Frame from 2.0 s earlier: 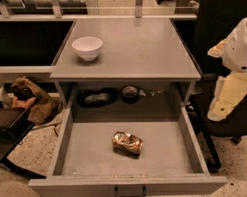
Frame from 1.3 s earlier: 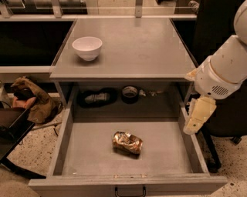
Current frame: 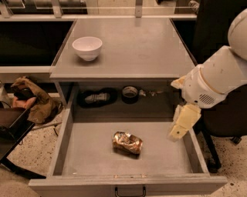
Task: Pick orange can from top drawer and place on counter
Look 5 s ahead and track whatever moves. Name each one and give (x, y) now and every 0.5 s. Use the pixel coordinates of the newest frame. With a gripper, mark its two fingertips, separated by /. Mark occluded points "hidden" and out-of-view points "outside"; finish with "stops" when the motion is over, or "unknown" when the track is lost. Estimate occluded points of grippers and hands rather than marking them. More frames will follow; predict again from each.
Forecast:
robot gripper: (172, 139)/(172, 84) (162, 142)/(160, 88) (161, 145)/(159, 91) (155, 155)/(153, 101) (150, 165)/(148, 111) (142, 173)/(140, 121) (135, 170)/(134, 123) (129, 157)/(131, 116) (125, 155)/(129, 115) (123, 159)/(127, 119) (122, 163)/(125, 122)

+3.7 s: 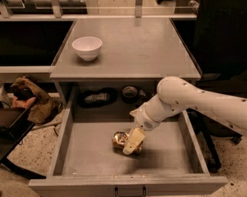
crushed orange can: (127, 143) (127, 143) (127, 142) (127, 142) (127, 143) (127, 143) (129, 136) (129, 122) (127, 104) (126, 89) (128, 75)
robot gripper: (127, 152)/(130, 113) (125, 156)/(129, 116) (123, 160)/(127, 120) (121, 162)/(125, 123) (121, 160)/(125, 127) (121, 158)/(125, 130) (123, 147)/(126, 124) (123, 130)/(125, 111) (121, 113)/(123, 93) (120, 98)/(121, 77) (120, 85)/(122, 63)

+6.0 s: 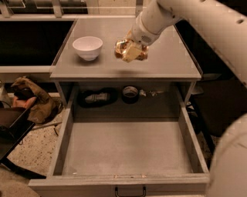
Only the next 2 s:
crushed orange can: (131, 50) (132, 55) (134, 60) stops
robot gripper: (125, 61)/(127, 39) (126, 65)/(128, 44) (127, 69)/(129, 50) stops

